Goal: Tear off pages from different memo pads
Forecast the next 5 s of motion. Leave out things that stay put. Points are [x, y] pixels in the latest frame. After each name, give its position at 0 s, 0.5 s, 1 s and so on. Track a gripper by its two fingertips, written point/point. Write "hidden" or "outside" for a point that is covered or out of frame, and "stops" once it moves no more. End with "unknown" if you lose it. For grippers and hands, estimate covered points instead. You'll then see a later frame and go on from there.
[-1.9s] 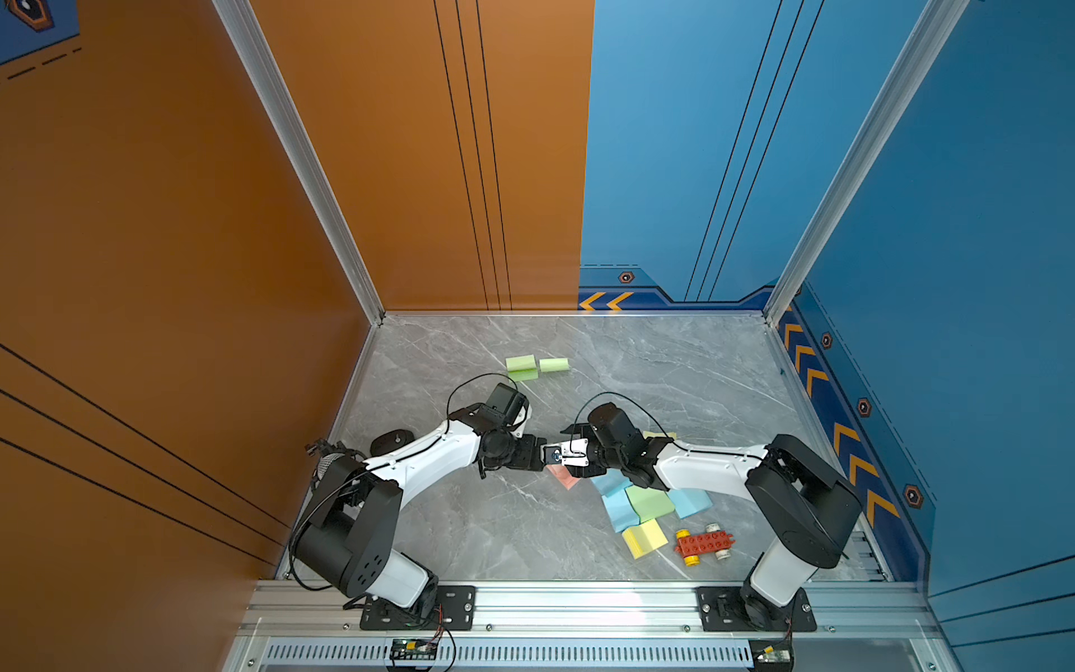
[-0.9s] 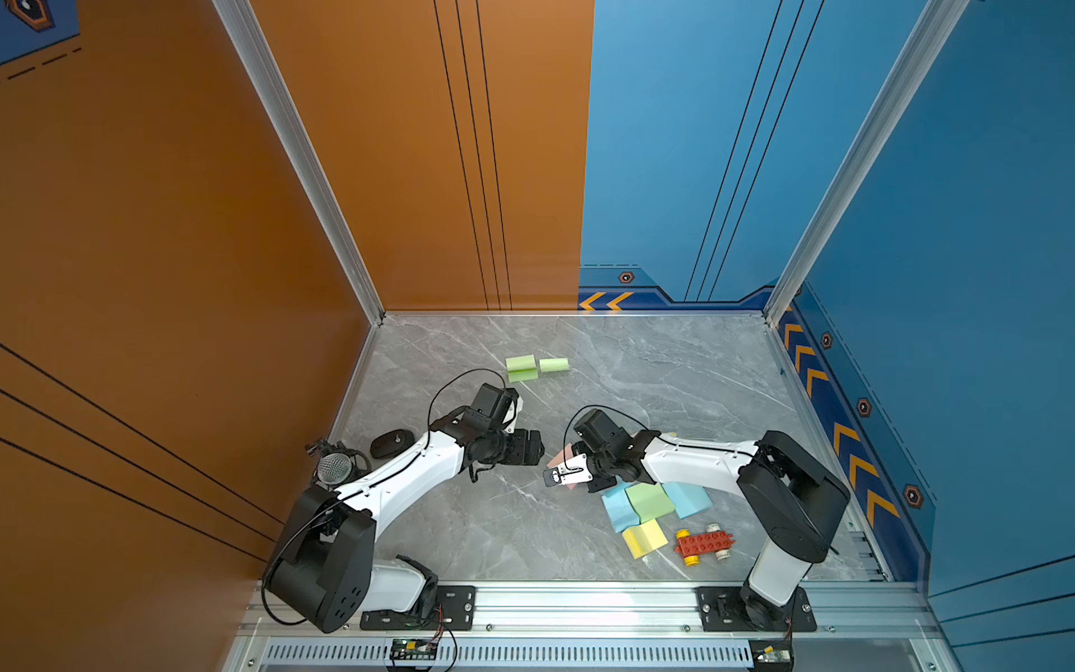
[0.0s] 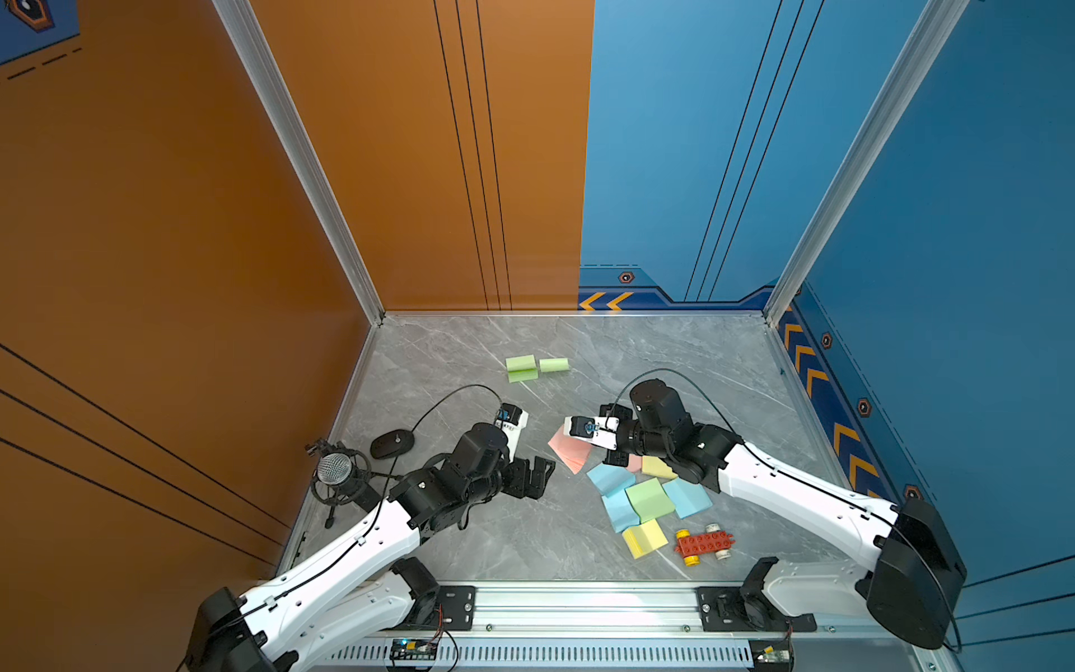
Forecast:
pink memo pad: [569, 447] [565, 448] [566, 449] [559, 438] [562, 426] [575, 439] [582, 454] [575, 463] [570, 465] [565, 457] [526, 449]
pink memo page: [571, 445] [567, 444] [567, 444] [566, 431] [569, 423] [578, 436] [582, 448] [576, 456] [573, 457] [573, 441] [570, 394]
robot's left gripper: [516, 453]/[554, 466] [531, 446]/[569, 459] [543, 443]/[578, 453] [552, 447]/[562, 449] [552, 450]/[553, 451] [531, 447]/[568, 461] [540, 447]/[578, 462] [546, 445]/[583, 459] [549, 450]/[582, 461] [561, 455]/[563, 455] [527, 453]/[530, 453]
robot's right gripper: [575, 432]/[575, 431] [575, 439]/[575, 438] [577, 439]/[578, 438] [585, 430]/[586, 428] [585, 425]/[585, 423] [589, 425]/[590, 424] [586, 438]/[586, 436] [580, 446]/[580, 445] [577, 443]/[577, 442] [582, 436]/[582, 435] [585, 393]/[586, 392]

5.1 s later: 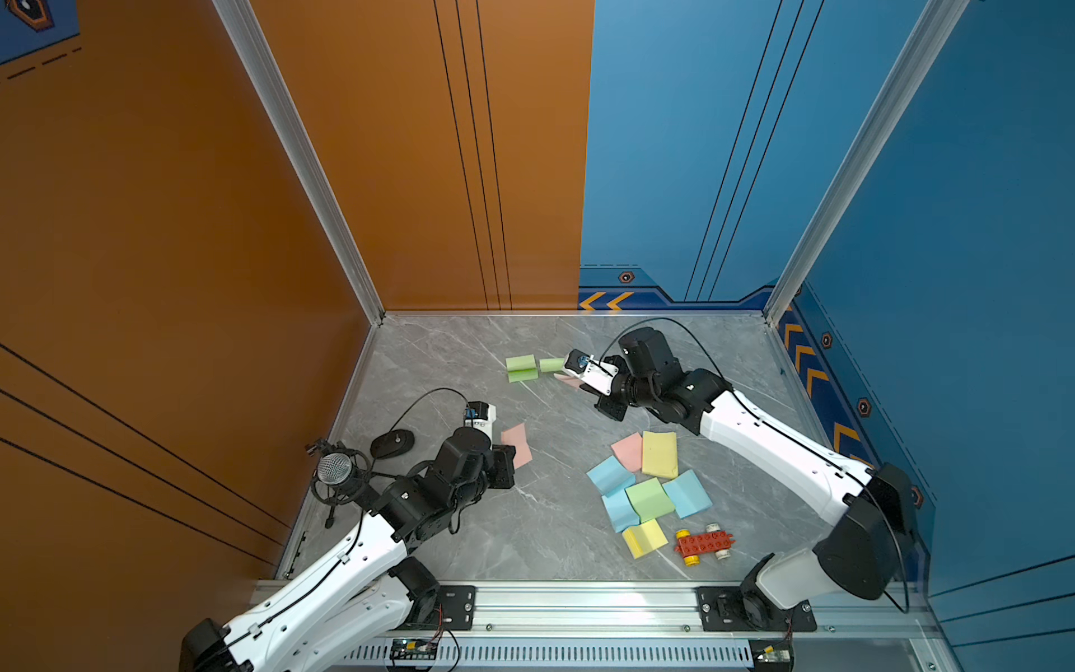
pink memo pad: [514, 447] [487, 437] [487, 438] [487, 438] [489, 431] [516, 403] [520, 401] stops
blue memo pad: [610, 475] [610, 475] [610, 475] [610, 475] [610, 475] [610, 475] [610, 475] [610, 475] [609, 476] [594, 485] [576, 497]
blue memo page: [610, 475] [610, 475] [610, 475] [610, 475] [610, 475] [610, 475] [610, 475] [610, 475] [609, 476] [594, 485] [576, 497]
robot's left gripper: [510, 450]/[513, 450] [483, 441]/[486, 440] [483, 443]/[486, 442] [482, 443]/[485, 442] [484, 435]/[487, 435] [516, 400]/[519, 400] [522, 401]/[525, 400] [517, 399]/[527, 398] [486, 398]/[512, 395] [509, 445]/[539, 449] [501, 492]/[539, 498]
robot's right gripper: [582, 386]/[583, 385] [559, 389]/[559, 388] [558, 386]/[558, 385] [556, 400]/[557, 392] [555, 404]/[562, 382] [631, 379]/[672, 366] [625, 396]/[665, 390] [625, 402]/[666, 397] [604, 446]/[643, 438] [586, 481]/[620, 473] [566, 479]/[600, 471]

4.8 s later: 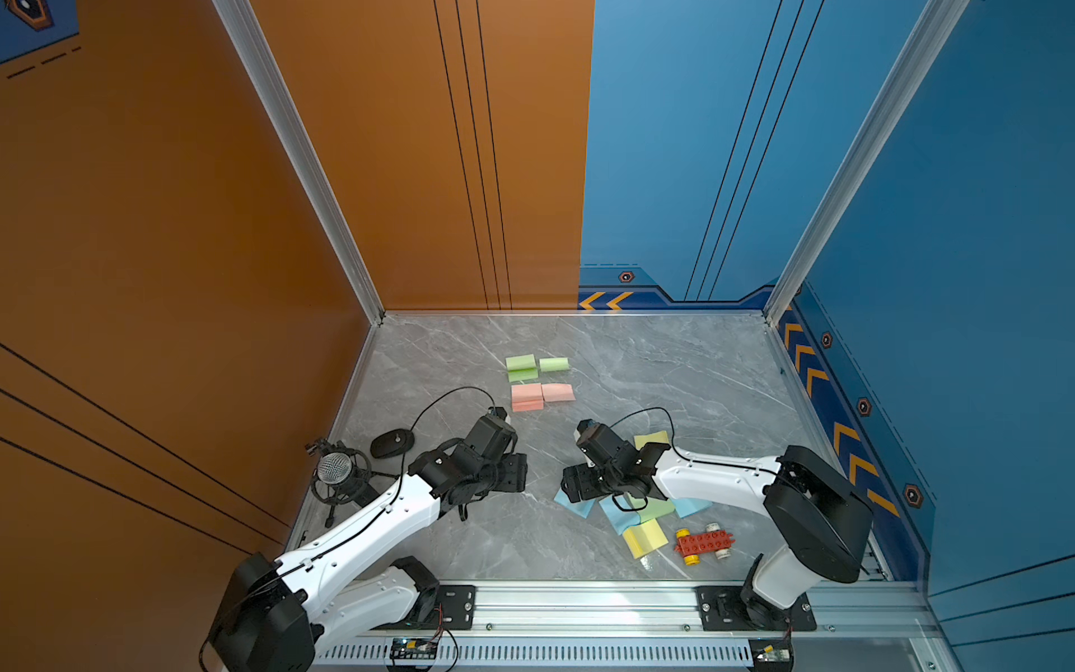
robot's left gripper: [496, 469]/[527, 471] [513, 501]/[555, 512] [538, 487]/[576, 504] [548, 490]/[585, 508] [550, 490]/[585, 507] [552, 489]/[586, 506] [552, 490]/[582, 505] [552, 489]/[578, 501] stops
robot's right gripper: [563, 486]/[596, 478] [595, 447]/[631, 441] [607, 452]/[646, 444] [637, 426]/[677, 426] [637, 433]/[678, 433] [638, 436]/[678, 436] [637, 437]/[677, 436] [619, 452]/[652, 436] [600, 469]/[608, 444] [603, 481]/[604, 456] [588, 491]/[587, 468]

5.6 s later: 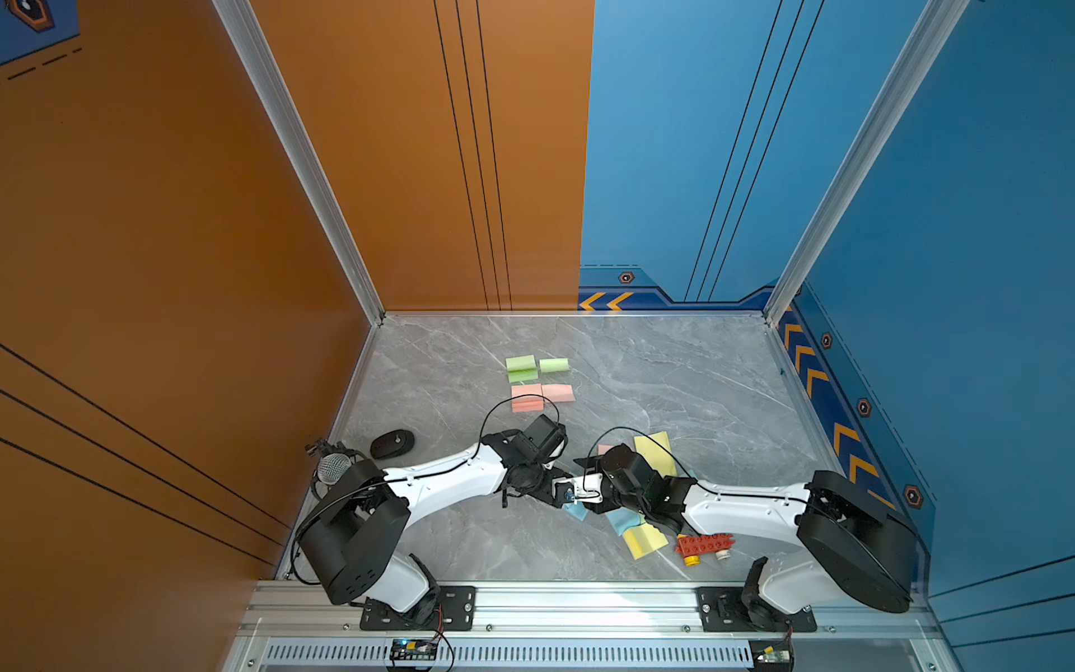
blue memo pad: [576, 497] [576, 497] [576, 496] [573, 498] [577, 474] [579, 462] [574, 463] [567, 466] [551, 466] [522, 464] [493, 462]
blue memo page: [576, 497] [576, 497] [576, 496] [573, 498] [577, 473] [579, 458] [578, 452] [578, 444] [578, 438] hidden hidden
robot's left gripper: [535, 480]/[567, 494] [529, 475]/[561, 488] [524, 460]/[556, 467] [515, 461]/[548, 466] [521, 463]/[558, 473] [537, 465]/[575, 483] [553, 457]/[587, 470] [567, 464]/[570, 466] [556, 465]/[559, 466] [520, 463]/[524, 463] [489, 459]/[493, 459]
robot's right gripper: [578, 484]/[578, 460] [580, 488]/[580, 463] [589, 494]/[586, 466] [586, 496]/[586, 495] [592, 451]/[592, 450] [593, 445]/[594, 444] [590, 455]/[590, 454] [589, 456]/[590, 455] [604, 426]/[604, 425] [606, 401]/[607, 400] [573, 421]/[573, 420]

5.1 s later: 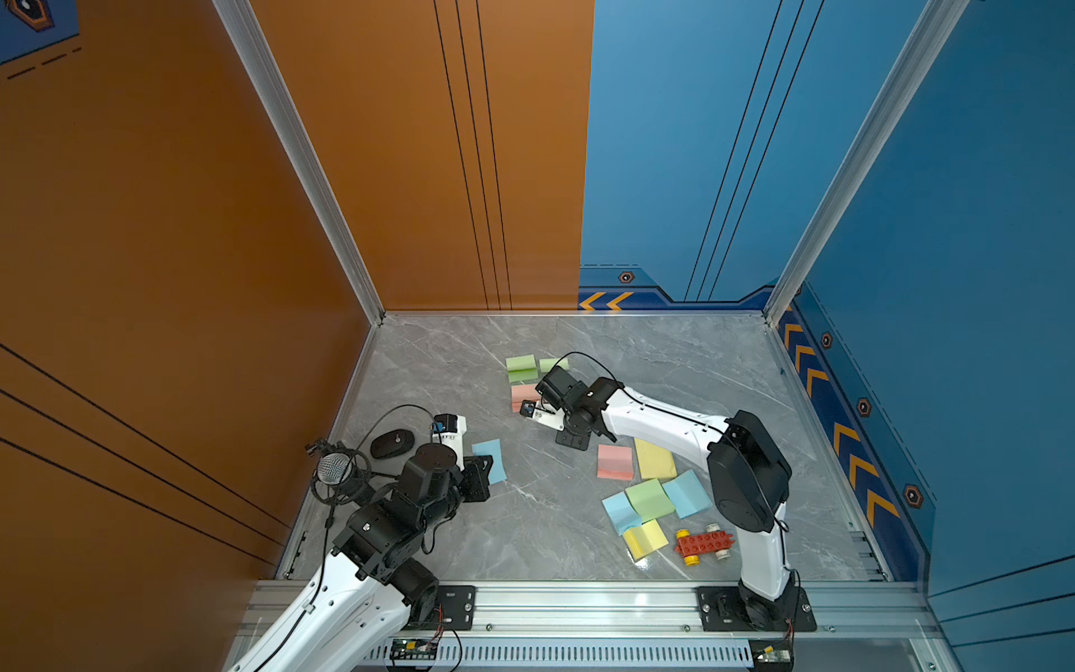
blue memo pad: [487, 462] [484, 462] [484, 462] [489, 465] [498, 458] [507, 451] [515, 442] [520, 429] stops
robot's left gripper: [488, 460]/[492, 460] [485, 459]/[488, 459] [485, 460]/[489, 460] [493, 462]/[497, 462] [505, 450]/[509, 449] [518, 449]/[522, 449] [517, 438]/[520, 438] [520, 425]/[525, 424] [487, 424]/[522, 420] [508, 443]/[545, 447] [507, 461]/[543, 466]
robot's right gripper: [570, 427]/[571, 426] [568, 424]/[568, 423] [560, 443]/[562, 421] [563, 431]/[582, 388] [599, 461]/[624, 423] [592, 455]/[620, 421] [592, 449]/[621, 417] [603, 435]/[638, 409] [644, 430]/[686, 429] [609, 466]/[641, 462] [586, 476]/[617, 466]

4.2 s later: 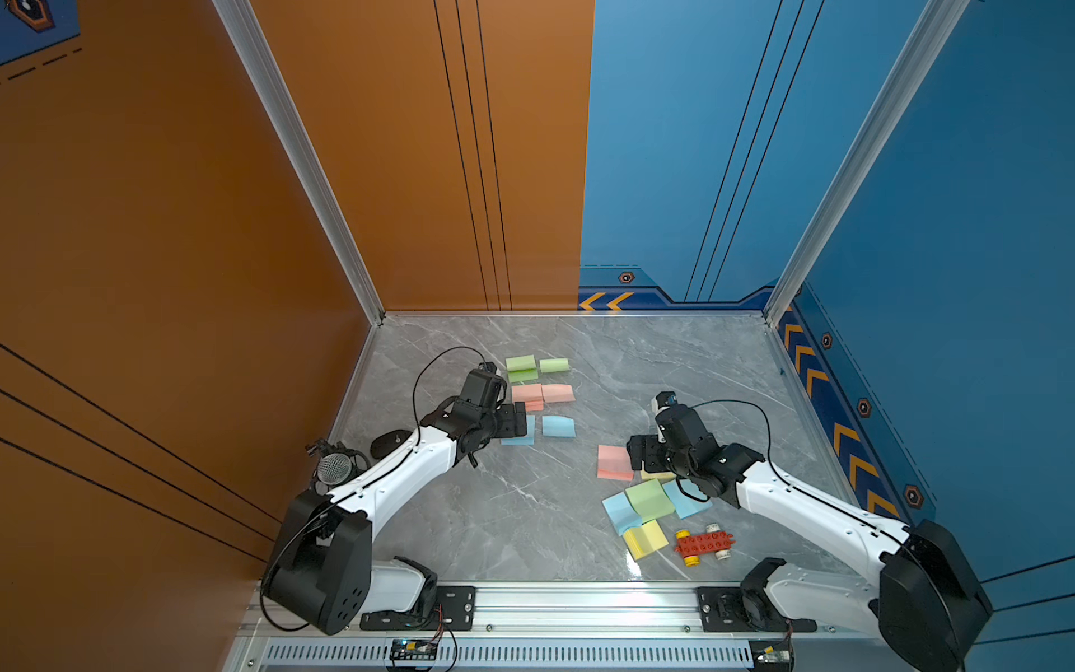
pink memo pad: [615, 462] [605, 460] [596, 460] [590, 463] [579, 471] [565, 481] [565, 480] [566, 484] stops
robot's left gripper: [487, 418]/[525, 416] [510, 454]/[546, 458] [505, 462]/[541, 467] [503, 464]/[539, 468] [501, 468]/[537, 473] [504, 486]/[543, 495] [538, 465]/[572, 481] [550, 469]/[580, 484] stops
robot's right gripper: [628, 446]/[666, 444] [598, 471]/[629, 466] [583, 480]/[614, 468] [586, 440]/[624, 443] [557, 448]/[592, 449] [560, 459]/[592, 452] [597, 448]/[631, 443] [603, 451]/[637, 445] stops

